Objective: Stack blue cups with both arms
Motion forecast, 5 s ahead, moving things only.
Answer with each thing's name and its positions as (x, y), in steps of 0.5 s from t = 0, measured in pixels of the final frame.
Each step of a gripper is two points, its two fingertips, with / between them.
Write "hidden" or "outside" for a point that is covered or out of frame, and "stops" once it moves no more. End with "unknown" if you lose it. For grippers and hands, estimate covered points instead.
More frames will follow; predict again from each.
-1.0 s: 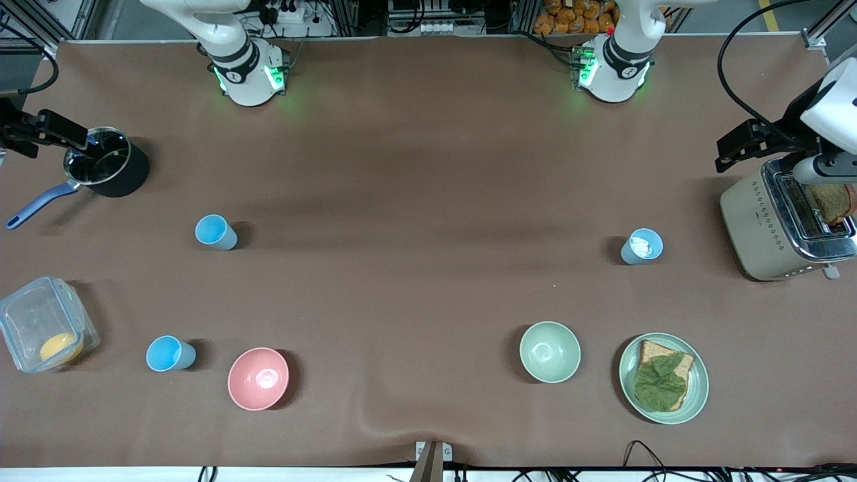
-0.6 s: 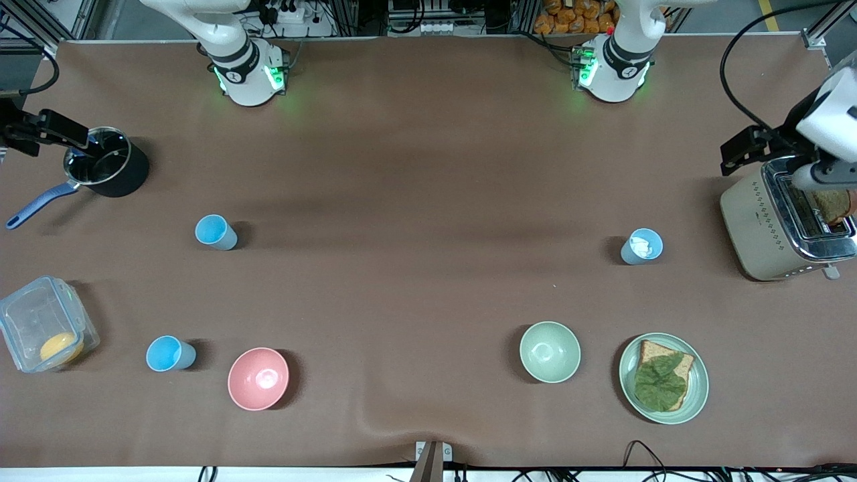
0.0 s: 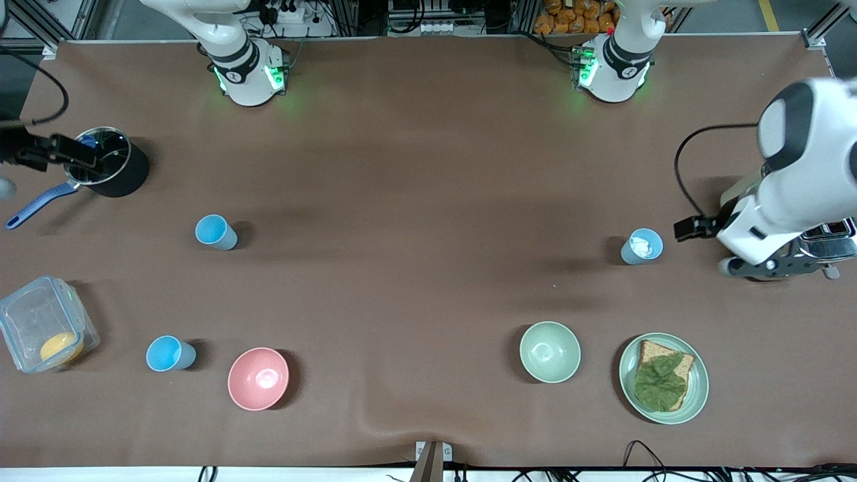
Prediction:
bright blue cup: (216, 233) (216, 233) (216, 233) (216, 233) (216, 232) (213, 227) (214, 223) (268, 219) (343, 206) (396, 191) (410, 189)
pale blue cup with white contents: (641, 246) (639, 246) (624, 247) (608, 248) (549, 237) (450, 211) (414, 204) stops
robot's left gripper: (681, 238)/(729, 236) (650, 248)/(688, 246) (649, 249)/(676, 246) (646, 250)/(648, 250) (560, 243)/(561, 243) (447, 207)/(448, 207) (420, 202)/(422, 203) (414, 207)/(429, 208) (429, 203)/(472, 199) (554, 227)/(605, 220) (632, 208)/(687, 204)
robot's right gripper: (49, 167)/(100, 168) (96, 204)/(140, 206) (151, 217)/(187, 219) (176, 224)/(210, 226) (197, 227)/(215, 228) (206, 228)/(207, 228) (193, 220)/(195, 220) (255, 216)/(257, 216) (333, 206)/(334, 207) (395, 179)/(396, 180) (402, 183)/(403, 184)

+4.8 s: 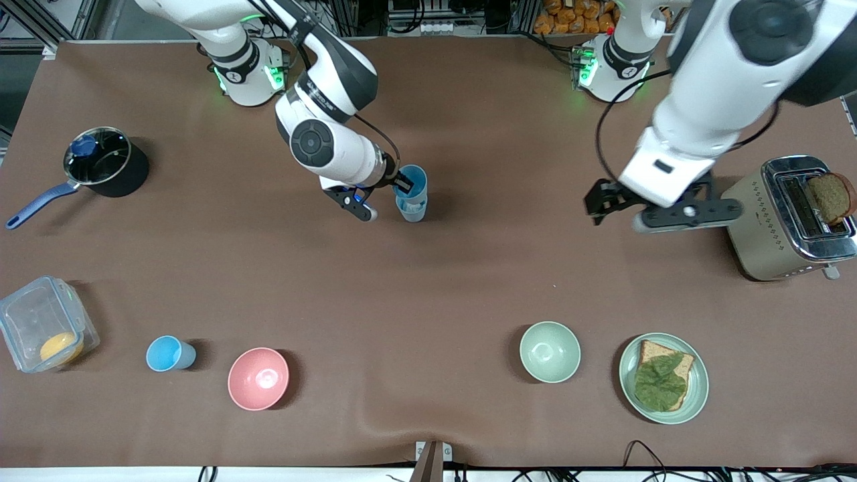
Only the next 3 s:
robot's left gripper: (597, 221)/(650, 215) (665, 201)/(721, 199) (680, 192)/(737, 191) (685, 180)/(741, 180) (690, 176)/(747, 176) (690, 175)/(748, 175) (695, 155)/(754, 155)
robot's right gripper: (402, 179)/(403, 180) (400, 185)/(401, 186) (394, 181)/(408, 192) (313, 190)/(346, 209) (203, 218)/(239, 229) (125, 209)/(163, 214) (62, 186)/(110, 186)

